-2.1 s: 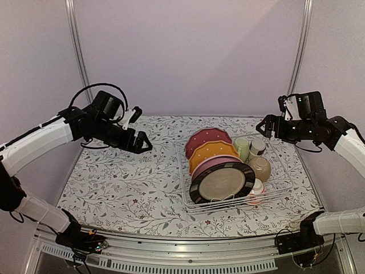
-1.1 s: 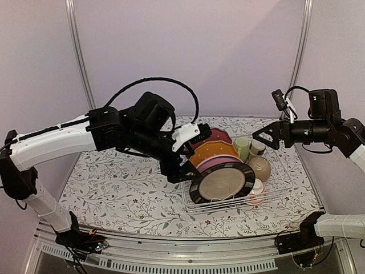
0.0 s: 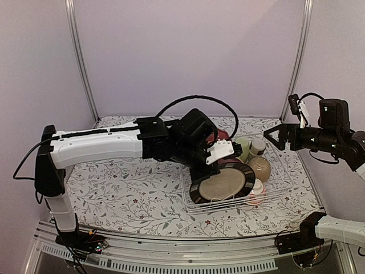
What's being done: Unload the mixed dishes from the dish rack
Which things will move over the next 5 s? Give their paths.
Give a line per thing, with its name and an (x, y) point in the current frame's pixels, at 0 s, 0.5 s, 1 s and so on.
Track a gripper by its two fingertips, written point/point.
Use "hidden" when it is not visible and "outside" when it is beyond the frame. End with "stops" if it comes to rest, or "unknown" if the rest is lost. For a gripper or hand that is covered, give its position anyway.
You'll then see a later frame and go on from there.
black-rimmed beige plate: (222, 183) (221, 182) (221, 175) (185, 152) (148, 129) (120, 117) (119, 131) (127, 138) (132, 141) stops
robot's left gripper: (218, 169)/(219, 173) (217, 167)/(217, 167) (216, 158)/(216, 159) (200, 127)/(200, 128) (128, 91)/(128, 91) (98, 121)/(98, 120) (102, 136)/(102, 135) (111, 143)/(111, 142) (117, 144)/(117, 141) (115, 146)/(119, 138) (114, 154)/(120, 142)
robot's right gripper: (264, 133)/(281, 132) (264, 135)/(281, 134) (263, 136)/(279, 135) (263, 135)/(280, 134) (261, 134)/(278, 134) (259, 135)/(275, 135) (256, 136)/(272, 137) (255, 137)/(271, 138) stops

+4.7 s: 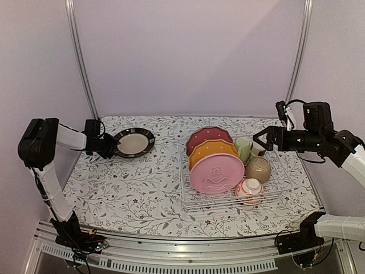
light pink plate: (217, 174) (217, 174) (217, 174) (217, 174) (217, 174) (217, 174) (218, 173) (219, 165) (214, 139) (188, 102) (137, 88)
robot's left gripper: (116, 151)/(120, 143) (105, 152)/(115, 139) (117, 105)/(134, 103) (164, 115)/(174, 131) (206, 143)/(210, 159) (213, 157)/(214, 165) (215, 154)/(216, 156) (218, 148)/(218, 150) (212, 124)/(212, 126) (167, 77)/(168, 79) (108, 91)/(109, 91)
robot's right gripper: (254, 138)/(269, 139) (254, 138)/(269, 139) (252, 140)/(268, 140) (250, 147)/(266, 147) (252, 150)/(268, 150) (257, 150)/(273, 150) (261, 150)/(278, 150) (263, 151)/(280, 151) (263, 151)/(280, 151) (260, 150)/(278, 150) (259, 149)/(276, 149)

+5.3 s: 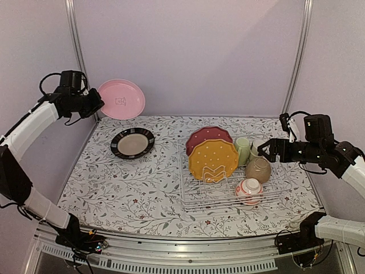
light pink plate: (121, 99) (126, 123) (130, 135) (131, 137) stops
robot's left gripper: (102, 104)/(103, 104) (110, 128)/(111, 127) (114, 141)/(115, 140) (114, 146)/(118, 141) (104, 143)/(115, 132) (114, 108)/(134, 102) (156, 112)/(170, 126) (196, 127)/(201, 143) (206, 141)/(209, 153) (209, 147)/(211, 156) (210, 149)/(211, 153)

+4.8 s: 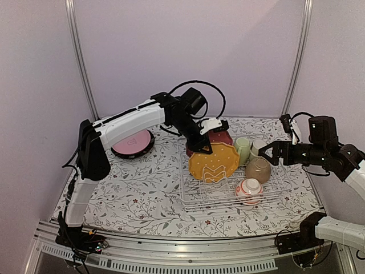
orange dotted plate: (214, 162) (214, 162) (214, 162) (214, 162) (215, 155) (214, 136) (195, 124) (162, 123) (128, 122) (127, 126) (130, 130)
robot's left gripper: (210, 148)/(211, 154) (211, 148)/(212, 154) (213, 153)/(214, 157) (213, 152)/(214, 156) (214, 146)/(215, 151) (214, 127)/(215, 131) (179, 92)/(182, 95) (117, 101)/(120, 100) (112, 120)/(114, 118) (117, 128)/(119, 125) (120, 132)/(122, 129)

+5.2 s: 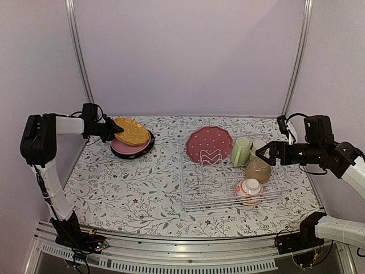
orange dotted plate: (131, 131) (130, 134) (130, 137) (129, 140) stops
robot's left gripper: (121, 133)/(123, 130) (119, 134)/(123, 129) (115, 139)/(123, 132) (111, 141)/(121, 134) (109, 140)/(119, 134) (118, 129)/(133, 126) (163, 105)/(176, 112) (196, 122)/(202, 134) (201, 134)/(204, 143) (204, 134)/(206, 140) (205, 136)/(206, 140)

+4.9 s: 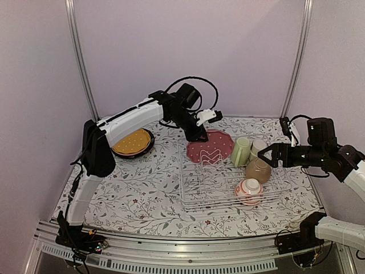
maroon dotted plate: (210, 147) (210, 146) (210, 146) (190, 128) (169, 109) (139, 102) (121, 116) (123, 127) (125, 131) (126, 133) (126, 138)
robot's left gripper: (205, 137)/(207, 141) (205, 136)/(206, 139) (206, 133)/(207, 137) (207, 118)/(209, 122) (188, 87)/(190, 91) (119, 99)/(123, 99) (106, 116)/(109, 114) (109, 127)/(112, 125) (112, 131)/(115, 129) (111, 135)/(115, 131) (107, 142)/(113, 136)
robot's right gripper: (259, 154)/(274, 154) (259, 155)/(274, 154) (259, 155)/(274, 154) (258, 155)/(273, 155) (256, 153)/(271, 153) (255, 152)/(270, 152) (253, 152)/(268, 153) stops

